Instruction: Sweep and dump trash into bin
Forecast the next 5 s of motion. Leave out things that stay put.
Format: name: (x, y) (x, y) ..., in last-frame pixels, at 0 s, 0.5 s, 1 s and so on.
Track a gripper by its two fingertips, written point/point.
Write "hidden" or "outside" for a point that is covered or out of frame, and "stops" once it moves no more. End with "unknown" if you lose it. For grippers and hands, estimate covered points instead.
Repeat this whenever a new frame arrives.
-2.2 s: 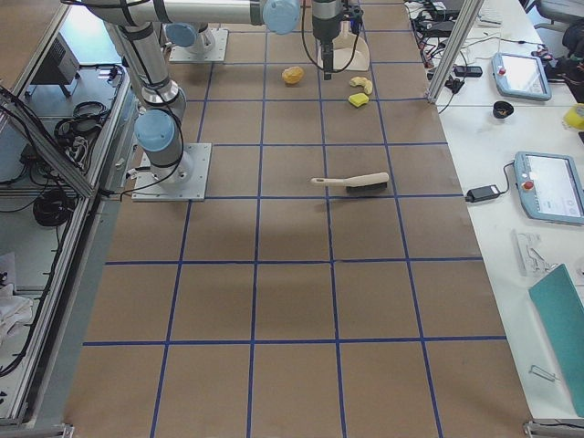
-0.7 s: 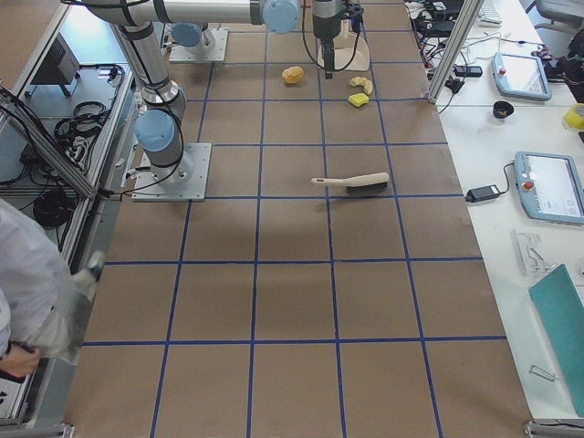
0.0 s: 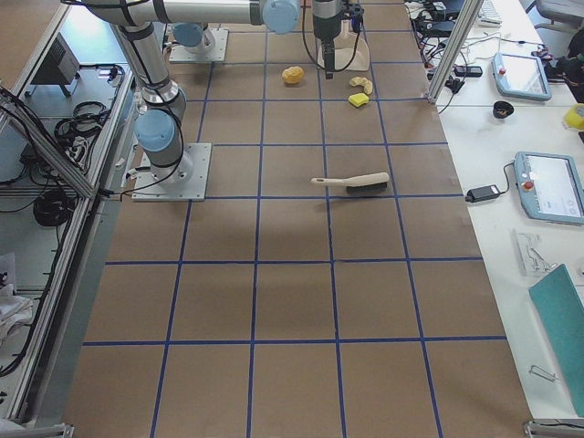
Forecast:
robot's left gripper: outside outside/(346, 2) (332, 7)/(351, 12) (332, 8)/(351, 11) (338, 16)/(354, 19) (339, 23)/(354, 25) (341, 28)/(354, 29) (339, 28)/(350, 30) (342, 27)/(348, 28) (346, 23)/(352, 23) (346, 24)/(352, 25)
robot's right gripper: (328, 62)/(330, 80) (330, 88)/(336, 107) (333, 121)/(340, 140) (326, 152)/(334, 172) (323, 169)/(329, 190) (322, 176)/(326, 196) (320, 177)/(325, 195) (324, 177)/(329, 195) (324, 180)/(329, 194) stops

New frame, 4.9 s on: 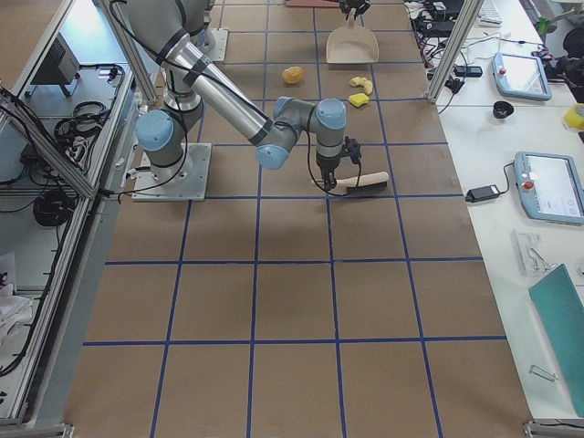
beige hand brush with black bristles: (354, 183) (358, 178) (362, 174) (363, 152) (362, 126) (355, 112) (350, 102) (346, 92) (342, 82) (339, 82) (336, 88)
beige dustpan: (352, 43) (356, 49) (360, 56) (360, 60) (360, 63) (358, 66) (357, 68) (356, 70) (355, 72) (354, 67) (351, 59)
yellow sponge piece: (359, 99) (359, 99) (359, 99) (359, 99) (359, 99) (359, 99) (357, 92) (353, 84) (349, 75) (347, 67) (346, 60)
pale curved pastry piece: (362, 84) (362, 84) (362, 84) (363, 86) (365, 88) (366, 90) (363, 86) (359, 79) (355, 72) (354, 66) (353, 59)
robot's left gripper: (346, 22)/(353, 22) (346, 31)/(353, 31) (351, 34)/(358, 34) (351, 38)/(357, 38) (349, 41)/(356, 42) (348, 43)/(355, 44) (347, 44)/(354, 44) (347, 44)/(354, 44) (348, 47)/(355, 48) stops
robot's right gripper: (325, 183)/(327, 192) (326, 184)/(327, 190) (331, 178)/(332, 184) (340, 156)/(341, 161) (335, 124)/(336, 130) (329, 110)/(329, 115) (322, 99)/(323, 104) (317, 86)/(317, 91) (314, 74)/(314, 79) (315, 82)/(316, 86) (317, 87)/(318, 90)

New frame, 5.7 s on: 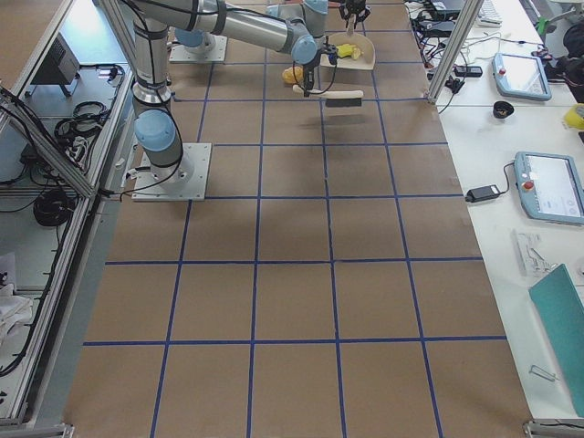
beige hand brush with black bristles: (331, 96) (324, 95) (312, 95) (294, 93) (287, 90) (287, 84) (287, 79) (290, 77) (292, 75) stops
beige dustpan: (349, 48) (339, 44) (325, 43) (304, 51) (298, 54) (299, 55) (299, 56) (301, 59) (302, 62) stops
orange bread roll: (293, 75) (293, 75) (293, 75) (293, 75) (293, 74) (294, 74) (295, 73) (302, 72) (310, 70) (318, 68) (319, 67)
yellow sponge piece: (344, 50) (334, 45) (321, 44) (302, 53) (296, 56) (296, 57) (296, 58) (297, 60) (299, 62) stops
pale curved pastry piece: (352, 50) (342, 45) (329, 45) (309, 53) (303, 56) (303, 57) (303, 57) (304, 59) stops
robot's left gripper: (346, 28)/(353, 29) (331, 20)/(337, 22) (311, 28)/(317, 29) (295, 35)/(302, 36) (292, 24)/(298, 25) (291, 24)/(298, 25) (291, 32)/(298, 33) (294, 34)/(301, 35) (294, 38)/(301, 38) (303, 41)/(310, 42) (306, 43)/(313, 44)
robot's right gripper: (305, 94)/(305, 97) (291, 91)/(291, 95) (272, 90)/(271, 94) (263, 87)/(261, 91) (266, 80)/(265, 85) (268, 72)/(267, 77) (265, 72)/(263, 76) (265, 64)/(263, 68) (267, 61)/(265, 65) (268, 69)/(268, 72) (270, 72)/(270, 75)

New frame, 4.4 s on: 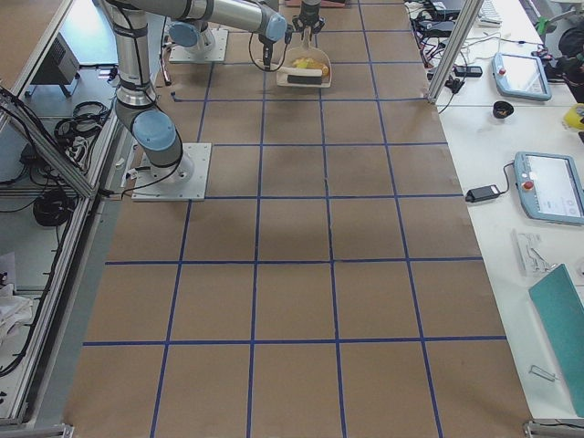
beige hand brush with black bristles: (294, 74) (295, 72) (297, 67) (303, 68) (323, 91) (345, 117) (356, 147) (359, 170) (359, 177) (359, 184) (359, 184)
beige dustpan: (304, 65) (305, 64) (311, 58) (316, 47) (322, 25) (322, 7) hidden hidden hidden hidden hidden
orange bread roll: (318, 68) (319, 67) (324, 61) (329, 51) (333, 29) (335, 10) hidden hidden hidden hidden hidden
yellow sponge piece: (300, 64) (301, 64) (306, 59) (309, 55) hidden (318, 7) hidden hidden hidden hidden hidden
pale curved pastry piece: (307, 63) (307, 62) (312, 57) (316, 53) hidden (323, 4) hidden hidden hidden hidden hidden
robot's left gripper: (303, 41)/(309, 41) (306, 42)/(313, 43) (307, 43)/(314, 44) (318, 27)/(325, 28) (322, 11)/(329, 11) outside outside outside outside outside outside
robot's right gripper: (268, 68)/(267, 72) (269, 71)/(270, 75) (274, 71)/(275, 74) (272, 62)/(273, 66) (292, 81)/(292, 85) (315, 112)/(315, 117) (326, 145)/(327, 150) (329, 168)/(329, 173) (329, 176)/(329, 182) stops

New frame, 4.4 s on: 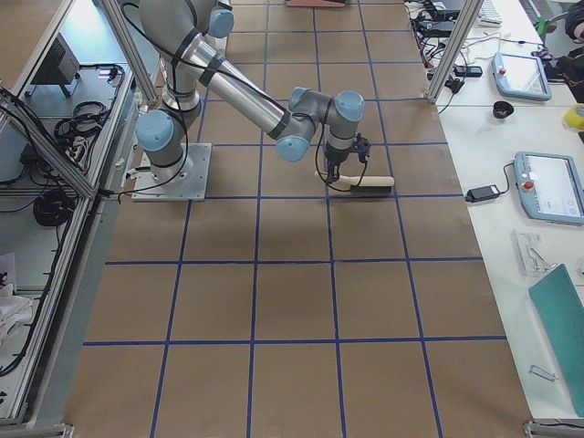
robot's right gripper: (329, 179)/(329, 184) (329, 179)/(329, 185) (329, 178)/(329, 185) (329, 174)/(330, 187) (334, 165)/(334, 185) (338, 146)/(339, 166) (334, 104)/(335, 124) (320, 72)/(320, 92) (315, 61)/(313, 80) stops

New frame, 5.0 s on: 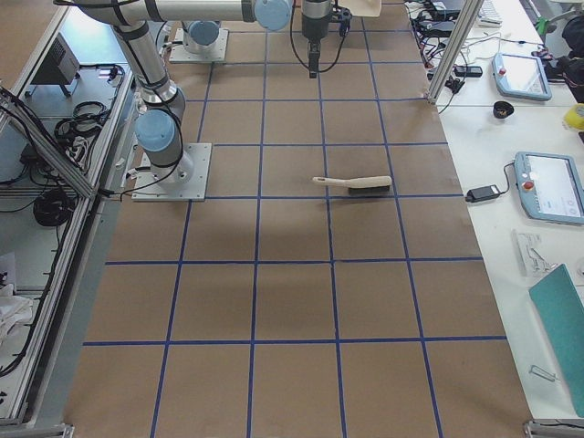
beige dustpan: (357, 1) (354, 18) (352, 35) (350, 44) stops
robot's left gripper: outside (357, 0)/(363, 1) (355, 17)/(361, 19) (346, 21)/(353, 22) (344, 22)/(351, 23) (345, 25)/(351, 26) (342, 24)/(351, 26) (339, 17)/(355, 20) outside outside outside

